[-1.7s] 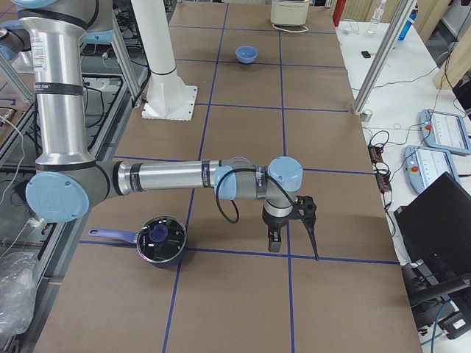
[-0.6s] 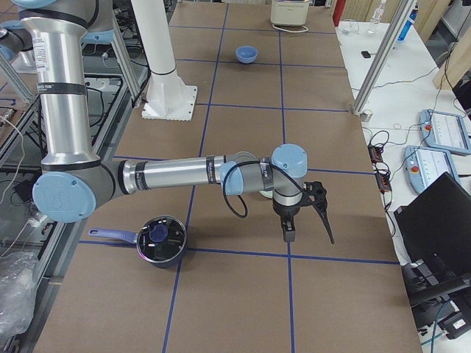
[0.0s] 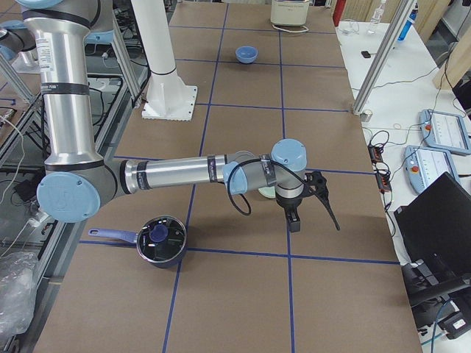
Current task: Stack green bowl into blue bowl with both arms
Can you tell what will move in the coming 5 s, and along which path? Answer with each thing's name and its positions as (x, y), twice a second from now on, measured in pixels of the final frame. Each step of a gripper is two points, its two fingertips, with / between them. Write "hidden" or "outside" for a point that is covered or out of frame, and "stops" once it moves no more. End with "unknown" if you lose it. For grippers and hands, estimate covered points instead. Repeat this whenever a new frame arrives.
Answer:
blue bowl: (247, 54) (247, 54) (247, 54) (247, 55) (247, 55) (248, 56) (251, 59) (258, 68) (258, 90) (256, 100) (255, 101)
robot's left gripper: outside (269, 2)/(267, 7) (262, 23)/(259, 29) (253, 39)/(249, 44) (249, 45)/(247, 48) (250, 48)/(248, 50) (253, 50)/(253, 50) (259, 59)/(259, 59) (259, 84)/(259, 84) (256, 92)/(256, 92) (258, 91)/(258, 93)
robot's right gripper: (285, 204)/(292, 228) (286, 185)/(293, 206) stops

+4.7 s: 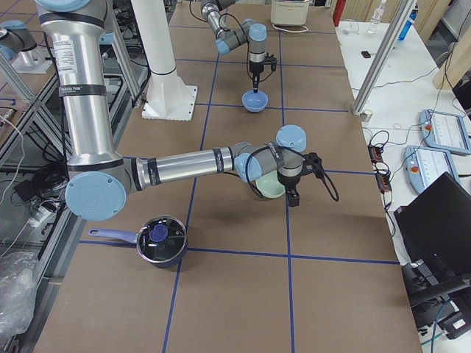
green bowl: (271, 185) (271, 185) (271, 185) (271, 185) (272, 185) (272, 185) (274, 178) (279, 159) (283, 129) (272, 116) (262, 102)
robot's left gripper: (255, 92)/(255, 92) (262, 87)/(262, 92) (273, 53)/(274, 59) (279, 16)/(276, 22) outside outside outside outside outside stops
robot's right gripper: (284, 184)/(291, 204) (284, 183)/(291, 204) (284, 183)/(291, 203) (281, 181)/(289, 200) (277, 182)/(285, 201) (272, 187)/(278, 202) (272, 190)/(273, 194) (282, 173)/(282, 174) (282, 133)/(282, 133) (264, 101)/(264, 102) (255, 99)/(255, 99)

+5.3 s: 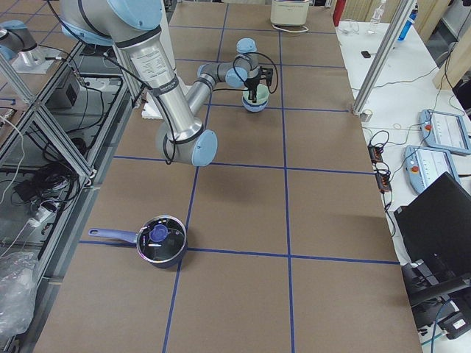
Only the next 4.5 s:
robot's right gripper: (254, 102)/(254, 102) (254, 104)/(254, 105) (254, 105)/(254, 106) (254, 105)/(254, 106) (254, 103)/(253, 108) (266, 100)/(265, 114) (296, 147)/(302, 164) (290, 209)/(298, 231) (281, 225)/(286, 249) (280, 226)/(285, 250)

